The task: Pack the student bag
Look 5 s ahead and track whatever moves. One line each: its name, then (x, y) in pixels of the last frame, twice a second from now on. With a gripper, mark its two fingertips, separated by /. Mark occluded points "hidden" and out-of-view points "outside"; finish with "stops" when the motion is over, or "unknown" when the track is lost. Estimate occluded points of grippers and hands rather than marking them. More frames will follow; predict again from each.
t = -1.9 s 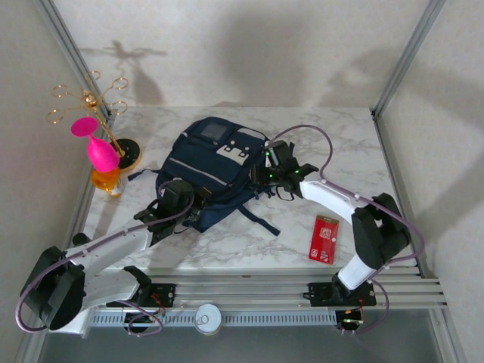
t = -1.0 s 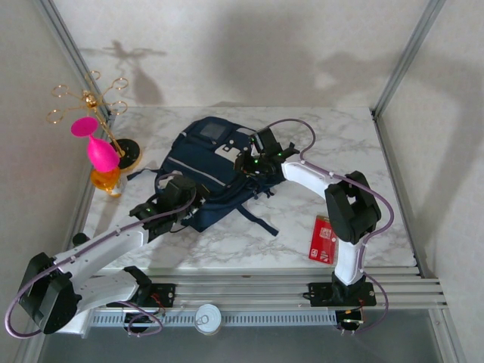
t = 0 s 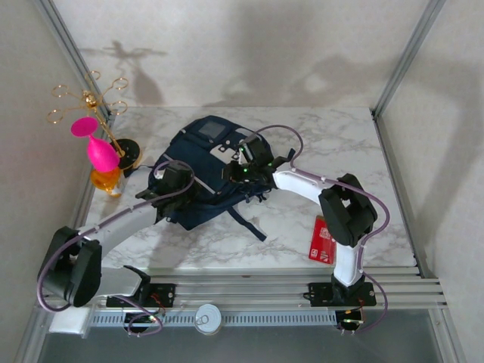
navy blue backpack: (209, 169) (207, 166) (206, 165) (214, 165) (228, 166) (241, 167) stops
robot's left gripper: (190, 190)/(195, 186) (184, 179)/(189, 174) (196, 193)/(203, 185) (206, 193)/(212, 184) (210, 175)/(215, 169) (215, 179)/(222, 174) (221, 175)/(227, 171) (221, 176)/(226, 172) (212, 183)/(220, 177) (222, 175)/(232, 169) (218, 176)/(229, 170)
robot's right gripper: (224, 176)/(229, 177) (220, 172)/(225, 174) (218, 172)/(219, 172) (218, 173)/(218, 173) (231, 171)/(231, 171) (232, 169)/(233, 170) (233, 168)/(234, 169) (235, 168)/(235, 168) (235, 165)/(235, 166) stops

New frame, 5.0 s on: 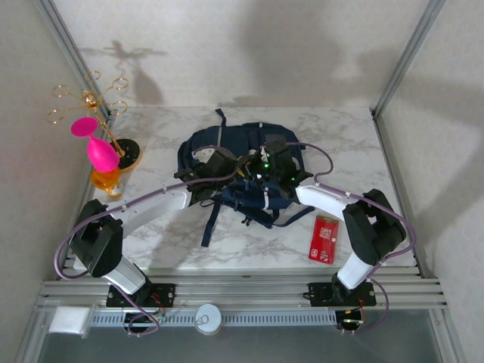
navy blue backpack: (242, 166) (242, 166) (243, 166) (244, 165) (244, 165) (244, 165) (244, 165) (243, 164) (246, 155) (249, 149) (250, 149)
robot's left gripper: (218, 176)/(229, 171) (204, 178)/(217, 171) (218, 174)/(235, 168) (203, 179)/(219, 169) (202, 175)/(218, 168) (215, 170)/(227, 168) (220, 167)/(221, 167) (219, 177)/(219, 177) (236, 192)/(236, 192) (216, 173)/(223, 172) (218, 165)/(228, 164)
robot's right gripper: (235, 164)/(235, 164) (235, 163)/(235, 163) (237, 160)/(237, 160) (237, 161)/(237, 162) (238, 161)/(238, 161) (238, 161)/(238, 161) (238, 161)/(238, 161) (245, 161)/(245, 161) (261, 146)/(262, 147) (250, 152)/(258, 161) (249, 150)/(253, 155)

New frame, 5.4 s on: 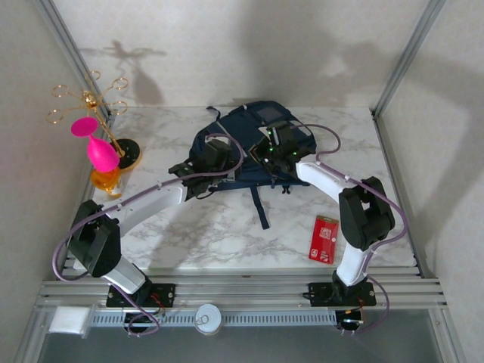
navy blue backpack: (250, 149) (252, 150) (252, 150) (248, 152) (235, 161) (238, 163) stops
robot's left gripper: (224, 165)/(236, 166) (237, 165)/(247, 166) (245, 166)/(251, 167) (243, 168)/(244, 168) (225, 184)/(225, 184) (226, 185)/(226, 185) (227, 187)/(227, 187) (225, 186)/(225, 186) (217, 186)/(217, 186) stops
robot's right gripper: (253, 153)/(253, 153) (256, 152)/(256, 153) (256, 153)/(256, 154) (252, 154)/(252, 154) (245, 166)/(245, 166) (258, 159)/(266, 166) (242, 172)/(247, 179) (243, 176)/(243, 176) (268, 165)/(268, 165) (262, 162)/(273, 170) (264, 167)/(266, 169)

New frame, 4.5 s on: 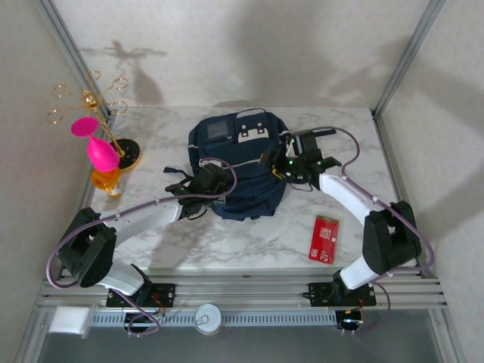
flat red packet: (324, 240) (324, 240) (324, 240) (324, 240) (313, 238) (299, 235) (298, 235) (296, 234) (295, 228) (298, 224) (300, 201)
robot's left gripper: (219, 188)/(219, 188) (217, 187)/(217, 187) (213, 179)/(213, 179) (227, 186)/(241, 186) (262, 212)/(276, 213) (262, 215)/(275, 214) (290, 227)/(294, 228) (288, 227)/(288, 227) (287, 226)/(287, 226) (284, 223)/(288, 224) (238, 167)/(254, 173)
robot's right gripper: (262, 163)/(273, 171) (264, 167)/(266, 169) (272, 157)/(274, 158) (298, 161)/(316, 173) (324, 213)/(340, 234) (300, 210)/(314, 233) (305, 222)/(319, 238) (304, 227)/(313, 238) (298, 223)/(303, 228) (303, 222)/(304, 223) (306, 198)/(307, 199)

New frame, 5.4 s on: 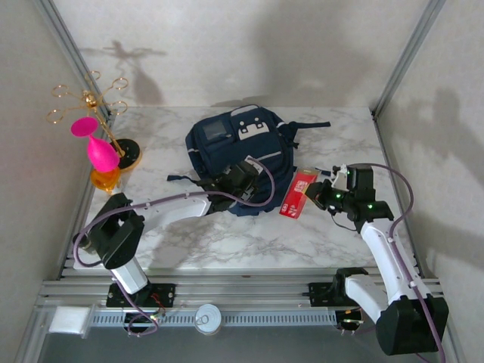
navy blue backpack: (240, 158) (240, 158) (244, 164) (248, 170) stops
flat red packet: (299, 194) (299, 191) (289, 182) (280, 173) (270, 167) (264, 166) (263, 166) hidden hidden hidden hidden
robot's left gripper: (234, 171)/(251, 184) (232, 162)/(247, 175) (240, 161)/(240, 161) (249, 163)/(249, 163) (257, 165)/(258, 165) (252, 162)/(253, 162) (253, 162)/(254, 162) (257, 174)/(272, 173) (214, 174)/(228, 168) (220, 176)/(230, 170) (222, 176)/(232, 170)
robot's right gripper: (304, 192)/(305, 193) (304, 190)/(305, 191) (299, 187)/(299, 188) (286, 174)/(286, 175) (264, 161)/(266, 165) (273, 157)/(279, 164) (263, 158)/(266, 160) (298, 170)/(307, 176) (258, 203)/(269, 205) (237, 212)/(249, 213) (238, 207)/(247, 210)

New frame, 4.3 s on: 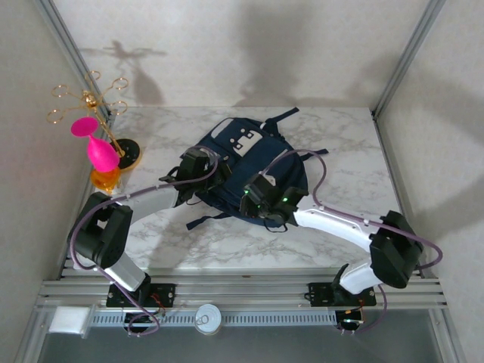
navy blue backpack: (248, 170) (248, 169) (249, 168) (249, 167) (249, 166) (249, 166) (240, 165) (235, 163) (232, 162) (229, 161) (225, 161)
robot's left gripper: (217, 178)/(228, 172) (222, 176)/(231, 170) (222, 177)/(232, 171) (224, 174)/(233, 168) (222, 184)/(232, 175) (241, 185)/(242, 183) (225, 179)/(226, 178) (204, 184)/(213, 175) (210, 185)/(215, 176) (212, 180)/(213, 179) (211, 177)/(211, 175)
robot's right gripper: (246, 207)/(258, 209) (236, 208)/(245, 210) (244, 206)/(249, 208) (251, 206)/(252, 206) (252, 204)/(252, 204) (254, 204)/(255, 204) (261, 195)/(262, 195) (247, 196)/(247, 196) (232, 194)/(240, 194) (228, 192)/(238, 193) (237, 188)/(238, 189)

